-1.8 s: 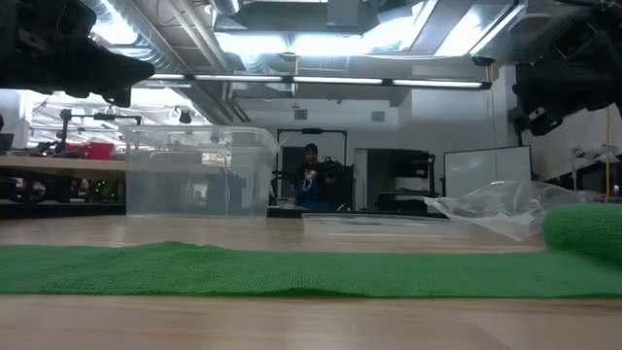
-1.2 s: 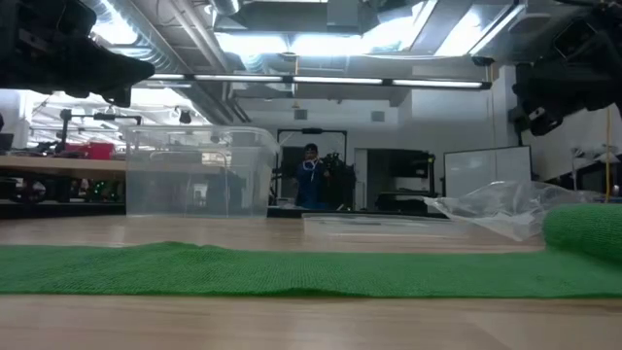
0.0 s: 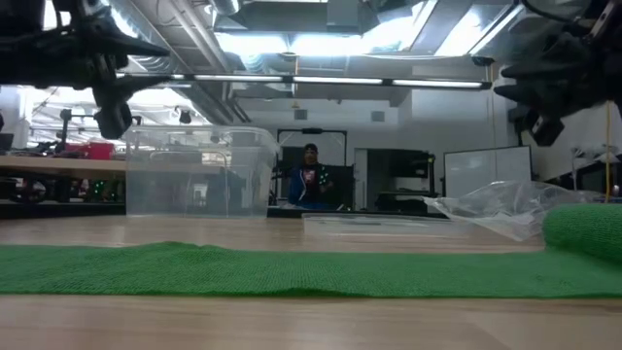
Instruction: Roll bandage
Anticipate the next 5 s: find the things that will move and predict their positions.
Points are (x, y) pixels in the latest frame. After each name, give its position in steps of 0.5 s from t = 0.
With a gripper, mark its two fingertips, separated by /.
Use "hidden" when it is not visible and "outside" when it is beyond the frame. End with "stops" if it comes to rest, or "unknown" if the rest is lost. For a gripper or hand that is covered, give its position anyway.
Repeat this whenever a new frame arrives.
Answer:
green bandage roll: (360, 264) (360, 264) (360, 264) (360, 264) (360, 264) (360, 264) (360, 264) (360, 264) (360, 264) (358, 264) (321, 256)
robot's left gripper: (174, 80)/(170, 59) (233, 93)/(236, 64) (326, 119)/(338, 89) (412, 93)/(426, 59) (450, 118)/(468, 92) (450, 111)/(464, 81) (420, 150)/(431, 122) (369, 199)/(372, 179) (490, 168)/(510, 158) (549, 276)/(582, 297) (378, 307)/(381, 324)
robot's right gripper: (503, 67)/(496, 83) (495, 74)/(490, 89) (513, 75)/(505, 91) (535, 71)/(523, 90) (574, 45)/(555, 68) (576, 40)/(557, 64) (587, 55)/(570, 80) outside/(616, 65) outside stops

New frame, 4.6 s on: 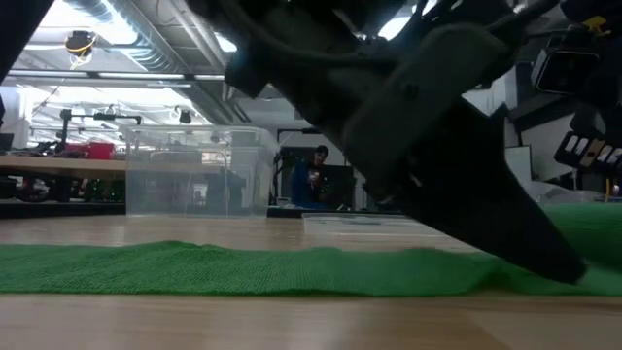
green bandage roll: (358, 263) (294, 253) (191, 243) (196, 243) (202, 243) (204, 243) (204, 243) (207, 243) stops
robot's left gripper: (524, 294)/(552, 316) (337, 295)/(333, 311) (228, 256)/(212, 266) (232, 249)/(230, 256) (246, 202)/(246, 194) (348, 157)/(366, 149) (345, 173)/(359, 170) (363, 167)/(377, 183) (357, 178)/(366, 199) (349, 199)/(355, 225) (349, 207)/(354, 223)
robot's right gripper: outside outside outside outside outside outside/(615, 124) outside/(613, 125) outside/(606, 125) stops

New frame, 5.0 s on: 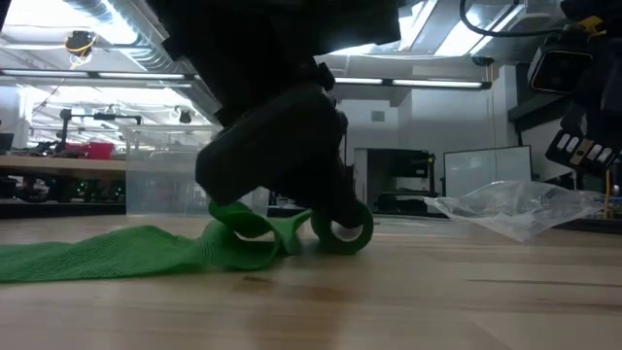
green bandage roll: (210, 245) (251, 216) (355, 151) (544, 92) (462, 156) (384, 213) (326, 232) (323, 245) (311, 244) (292, 243) (267, 244)
robot's left gripper: (349, 207)/(354, 223) (388, 165)/(388, 165) outside outside outside (294, 99)/(294, 99) (209, 141)/(209, 141) (191, 183)/(191, 183) (152, 177)/(152, 177) (21, 204)/(21, 204) outside
robot's right gripper: (620, 98)/(603, 124) (615, 97)/(597, 123) (614, 95)/(595, 120) outside/(620, 106) (592, 106)/(574, 126) (568, 124)/(554, 144) (579, 147)/(561, 169) (519, 179)/(516, 183) (537, 270)/(536, 270) (580, 300)/(580, 300) (620, 314)/(620, 314)

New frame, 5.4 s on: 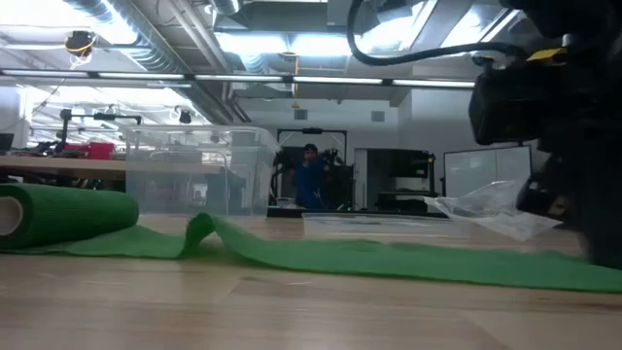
green bandage roll: (248, 244) (252, 246) (253, 247) (253, 247) (253, 247) (253, 247) (253, 247) (253, 247) (267, 247) (292, 248) (308, 249)
robot's left gripper: outside outside outside outside outside outside (52, 210)/(52, 210) (70, 223)/(70, 223) (63, 226)/(63, 226) (90, 218)/(90, 218) (145, 203)/(145, 203)

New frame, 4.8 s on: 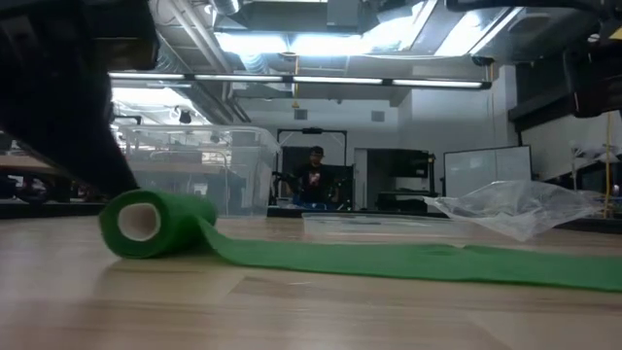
green bandage roll: (306, 249) (315, 249) (325, 249) (326, 249) (327, 249) (351, 249) (357, 249) (375, 249) (388, 250) stops
robot's left gripper: (138, 205)/(138, 205) (150, 201)/(150, 201) (199, 188)/(199, 188) (179, 202)/(179, 202) (190, 203)/(190, 203) (256, 171)/(256, 171) (215, 191)/(215, 191) (238, 218)/(238, 218) (289, 180)/(289, 180) (248, 220)/(248, 220) (287, 189)/(287, 189)

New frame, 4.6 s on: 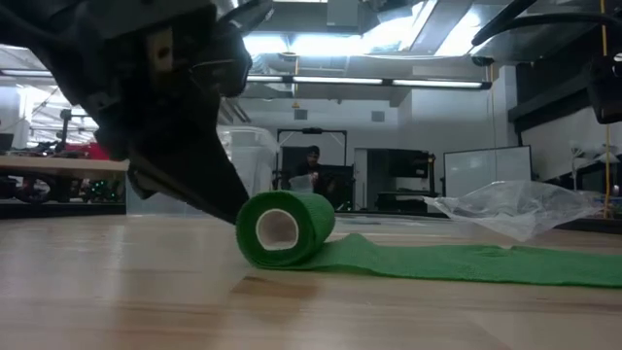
robot's left gripper: (251, 222)/(251, 222) (300, 176)/(300, 176) (354, 107)/(354, 107) (350, 152)/(350, 152) (337, 203)/(337, 203) (330, 252)/(330, 252) (316, 277)/(316, 277) (348, 215)/(347, 214) (361, 164)/(345, 170) (286, 124)/(248, 139) (300, 159)/(265, 184)
robot's right gripper: outside outside outside outside (607, 159)/(607, 178) (602, 151)/(603, 173) (601, 132)/(598, 161) (601, 132)/(598, 161) (606, 133)/(601, 161) outside outside

